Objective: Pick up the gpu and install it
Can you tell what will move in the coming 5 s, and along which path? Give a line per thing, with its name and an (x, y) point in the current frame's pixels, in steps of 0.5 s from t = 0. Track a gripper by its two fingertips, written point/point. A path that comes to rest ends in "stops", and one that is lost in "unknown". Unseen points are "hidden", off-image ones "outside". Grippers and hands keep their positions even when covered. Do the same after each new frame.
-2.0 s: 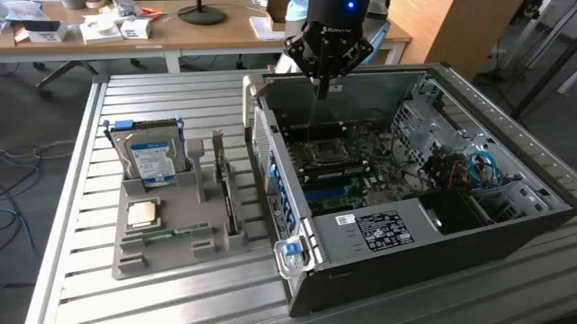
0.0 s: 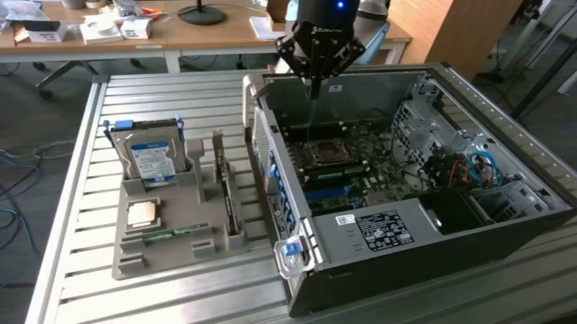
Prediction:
black two-finger gripper: (311, 99)/(316, 99) (302, 100)/(307, 100) (293, 100)/(299, 100) (285, 101)/(290, 101) (275, 103)/(280, 103) (263, 104)/(268, 104) (252, 106)/(257, 106) (243, 107)/(248, 107) (234, 108)/(239, 108) (224, 109)/(231, 109) (221, 111)/(227, 111)

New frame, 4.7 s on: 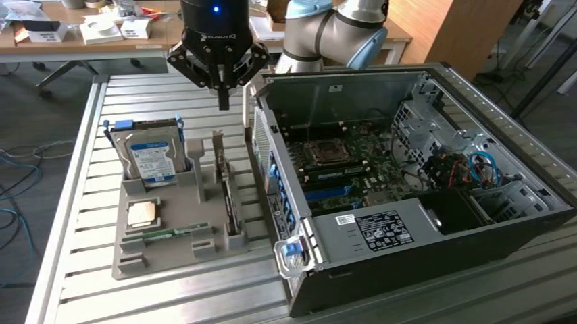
black two-finger gripper: (221, 110)/(227, 110) (221, 112)/(227, 112) (222, 114)/(227, 114) (222, 117)/(227, 117) (222, 122)/(228, 122) (222, 128)/(229, 128) (223, 134)/(229, 134) (223, 139)/(229, 139) stops

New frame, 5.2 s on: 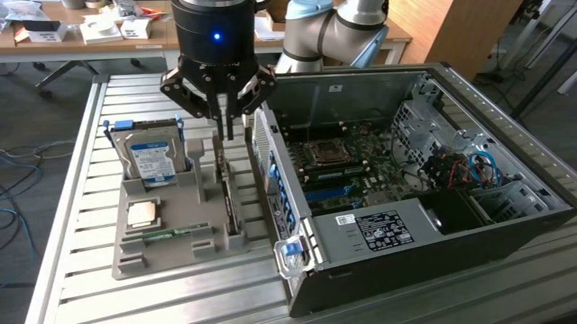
black two-finger gripper: (221, 140)/(231, 140) (213, 140)/(239, 139) (210, 140)/(242, 139) (210, 142)/(242, 140) (210, 148)/(242, 145) (211, 152)/(242, 149) (212, 157)/(242, 154) (212, 161)/(242, 158) (213, 165)/(242, 163) (213, 169)/(242, 167) (213, 173)/(242, 170)

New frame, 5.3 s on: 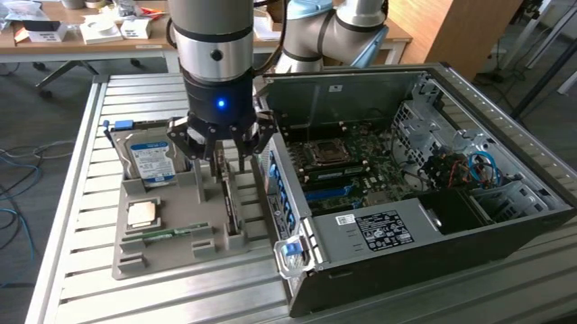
black two-finger gripper: (214, 176)/(242, 173) (214, 179)/(242, 176) (214, 183)/(242, 180) (215, 186)/(243, 184) (215, 190)/(243, 187) (215, 194)/(243, 191) (215, 197)/(243, 194) (216, 200)/(243, 197) (216, 202)/(243, 200) stops

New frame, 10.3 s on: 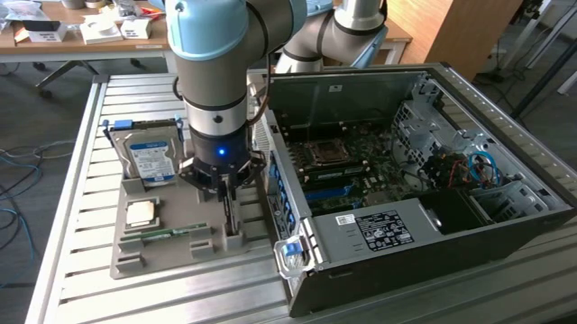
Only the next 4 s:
graphics card: (225, 189) (225, 189) (225, 189) (225, 189) (225, 189) (225, 187) (225, 185) (225, 183) (225, 175)
black two-finger gripper: (221, 202)/(233, 200) (221, 202)/(233, 200) (221, 202)/(233, 200) (221, 202)/(233, 200) (221, 202)/(233, 200) (221, 199)/(233, 198) (221, 197)/(233, 196) (221, 195)/(233, 193) (220, 187)/(232, 185)

